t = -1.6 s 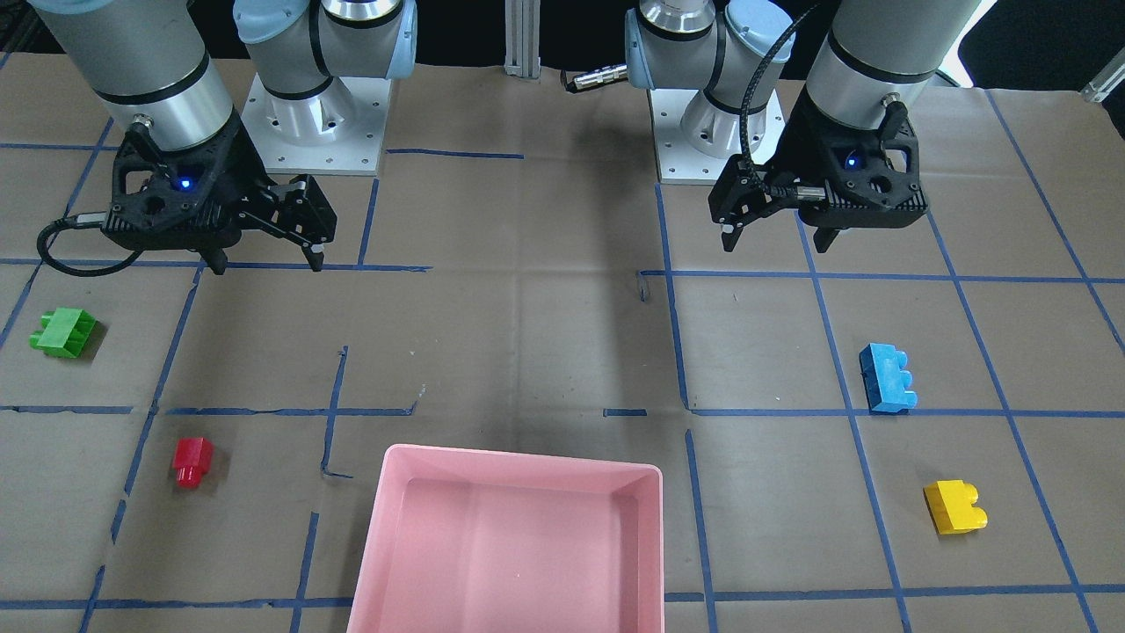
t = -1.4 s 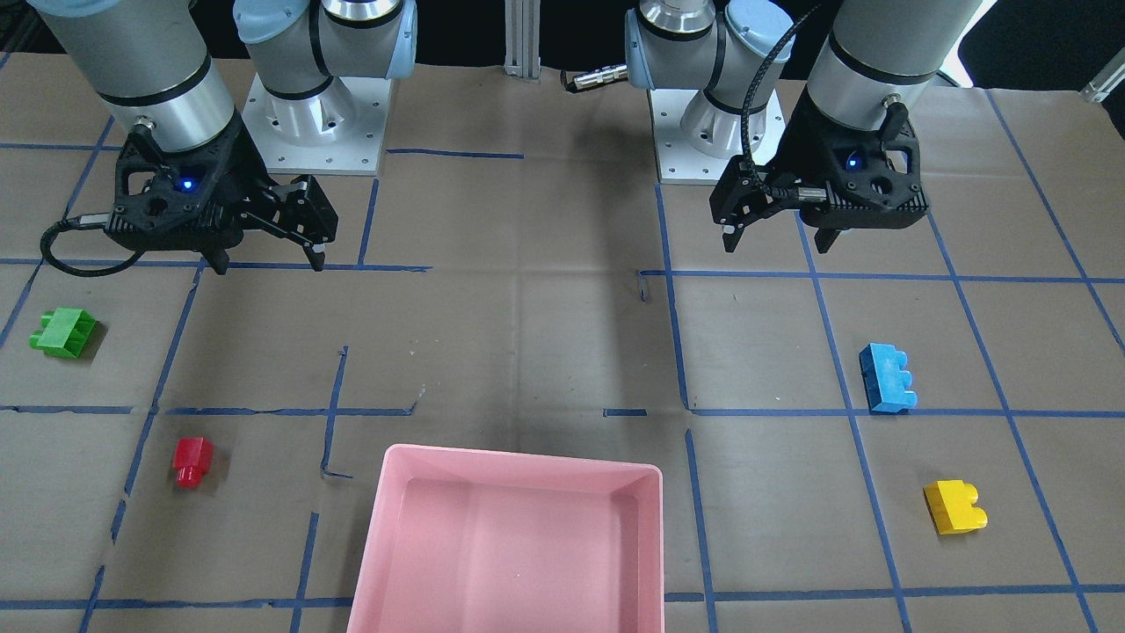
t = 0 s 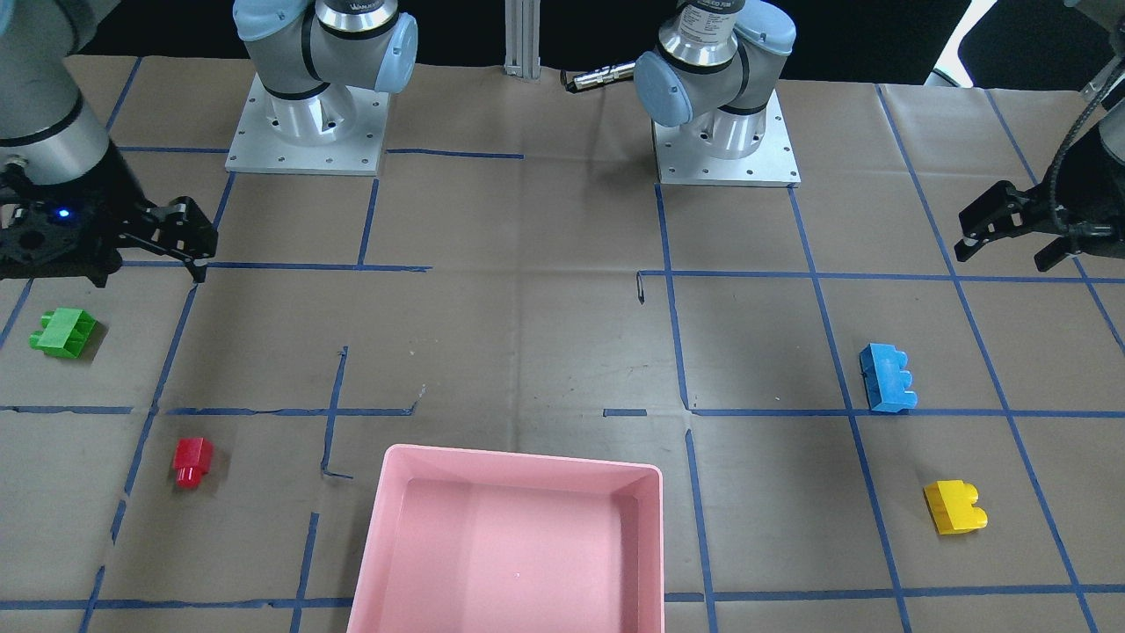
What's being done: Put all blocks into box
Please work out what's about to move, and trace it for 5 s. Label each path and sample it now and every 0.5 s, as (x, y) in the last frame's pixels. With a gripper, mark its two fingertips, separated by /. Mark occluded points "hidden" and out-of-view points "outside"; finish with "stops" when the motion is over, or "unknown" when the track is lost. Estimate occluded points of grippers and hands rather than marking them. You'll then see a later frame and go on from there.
blue block: (888, 378) (888, 378) (888, 378) (888, 378) (888, 378) (888, 378) (888, 378) (885, 378) (893, 381) (915, 390) (922, 404)
robot's left gripper: (1029, 268)/(955, 259) (1014, 305)/(948, 295) (957, 345)/(895, 339) (940, 373)/(879, 365) (930, 394)/(871, 387) (920, 395)/(863, 387) (913, 391)/(860, 384) (900, 386)/(858, 381) (893, 389)/(885, 388) (915, 392)/(910, 391) (922, 414)/(916, 413)
robot's right gripper: (202, 277)/(112, 280) (101, 265)/(10, 274) (65, 254)/outside (43, 269)/outside (37, 309)/outside (43, 329)/outside (65, 329)/(4, 326) (72, 332)/(11, 328) (79, 338)/(19, 335) (82, 340)/(22, 336) (92, 336)/(33, 333)

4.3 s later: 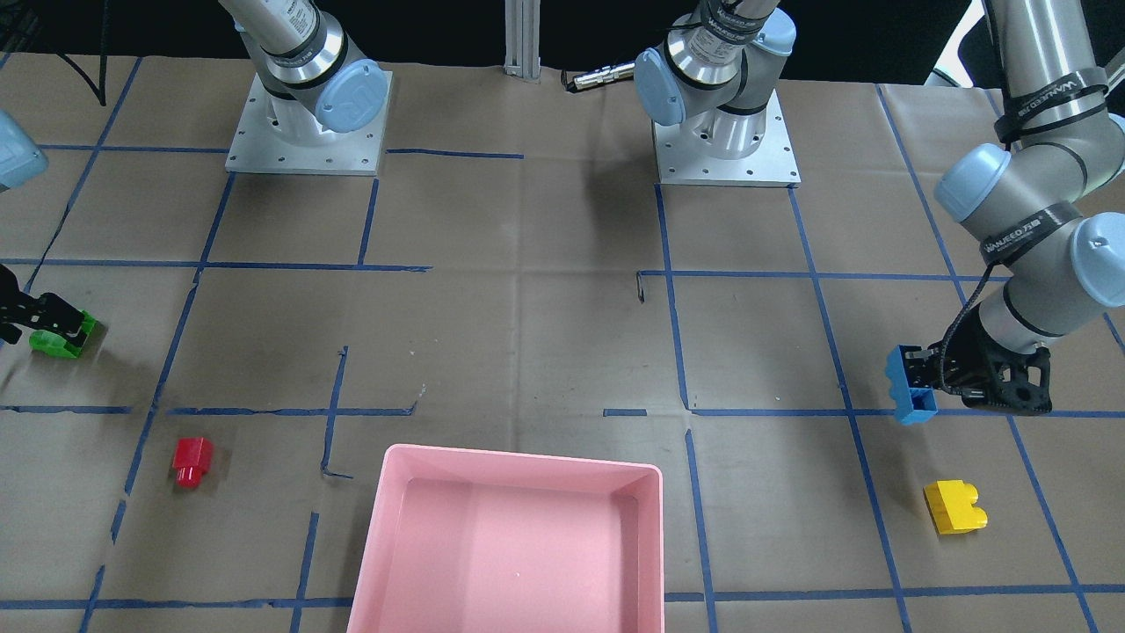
blue block: (912, 385) (920, 399) (832, 421) (685, 447) (603, 471) (578, 494) (553, 517) stops
green block: (63, 332) (63, 332) (59, 332) (51, 331) (38, 344) (21, 371) (4, 397) (152, 441) (347, 492) (419, 525) (491, 558)
robot's left gripper: (910, 392)/(905, 391) (924, 401)/(918, 400) (873, 433)/(866, 432) (700, 437)/(693, 437) (569, 466)/(562, 466) (560, 490)/(542, 492) (609, 494)/(533, 501) (765, 484)/(679, 486) (942, 474)/(856, 467) (1021, 462)/(942, 456) (1033, 479)/(962, 469)
robot's right gripper: (80, 341)/(20, 337) (89, 337)/(30, 333) (89, 337)/(36, 334) (80, 338)/(40, 336) (42, 338)/outside outside outside (139, 450)/(78, 474) (378, 480)/(327, 511) (489, 515)/(441, 548) (501, 504)/(430, 552)

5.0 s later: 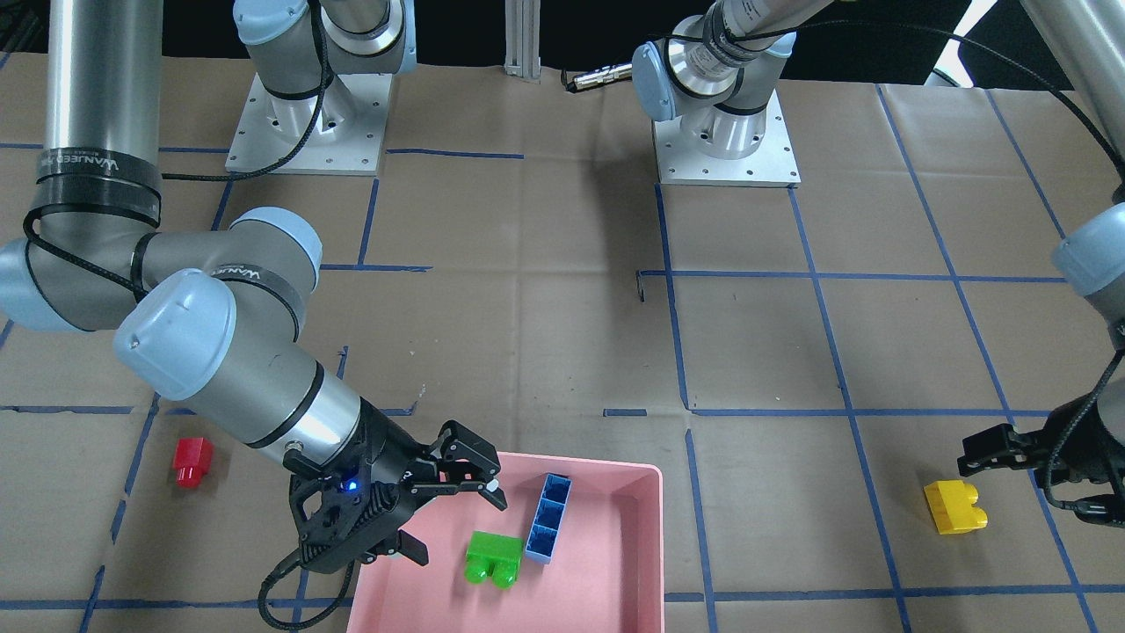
green block: (494, 559) (487, 585) stops
yellow block: (954, 506) (954, 506) (954, 506) (954, 506) (954, 504) (953, 502) (954, 494) (956, 479) (863, 488) (734, 507) (605, 525)
red block: (193, 461) (193, 461) (193, 461) (193, 461) (193, 461) (193, 461) (193, 461) (193, 461) (184, 462) (170, 464) (157, 466)
robot's left gripper: (1033, 481)/(962, 470) (1024, 510)/(959, 504) (998, 508)/(938, 507) (987, 513)/(929, 512) (987, 512)/(931, 511) (974, 509)/(936, 509) (976, 503)/(938, 502) (987, 481)/(944, 480) (879, 485)/(829, 490) (690, 480)/(640, 492) (629, 515)/(580, 528)
robot's right gripper: (501, 503)/(430, 552) (444, 470)/(368, 512) (296, 416)/(210, 436) (205, 415)/(127, 421) (203, 430)/(133, 427) (229, 426)/(164, 421) (234, 435)/(170, 435) (230, 441)/(166, 443) (225, 443)/(173, 445) (212, 446)/(187, 447) (182, 447)/(154, 448)

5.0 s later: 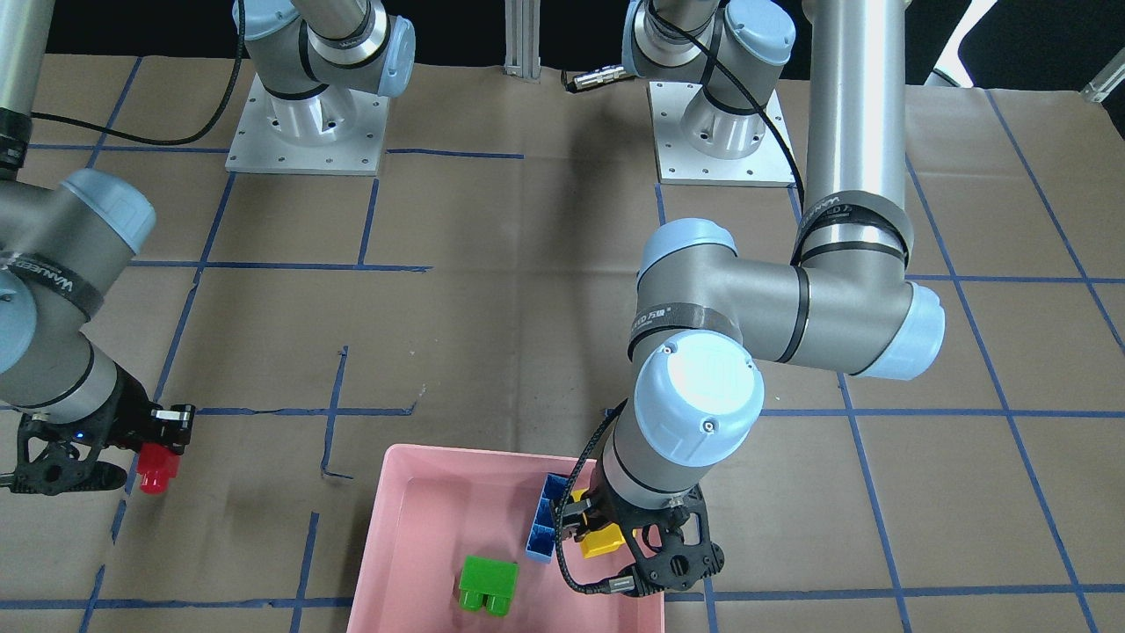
yellow block: (599, 526) (589, 561) (585, 575) stops
red block: (156, 466) (198, 460) (320, 461) (430, 502) (493, 567) (547, 623) stops
robot's left gripper: (628, 518)/(579, 532) (639, 546)/(565, 567) (708, 478)/(626, 491) (829, 350)/(742, 344) (851, 303)/(767, 291) (857, 299)/(771, 287) (868, 268)/(781, 258) (873, 270)/(786, 261) (868, 285)/(783, 278) (854, 285)/(769, 278) (793, 242)/(709, 232)
robot's right gripper: (180, 446)/(152, 447) (200, 439)/(170, 439) (344, 432)/(314, 435) (502, 473)/(473, 481) (558, 486)/(509, 502) (561, 461)/(484, 485) (471, 378)/(389, 401) (408, 252)/(319, 272) (384, 167)/(298, 183) (343, 163)/(258, 170) (345, 169)/(263, 174)

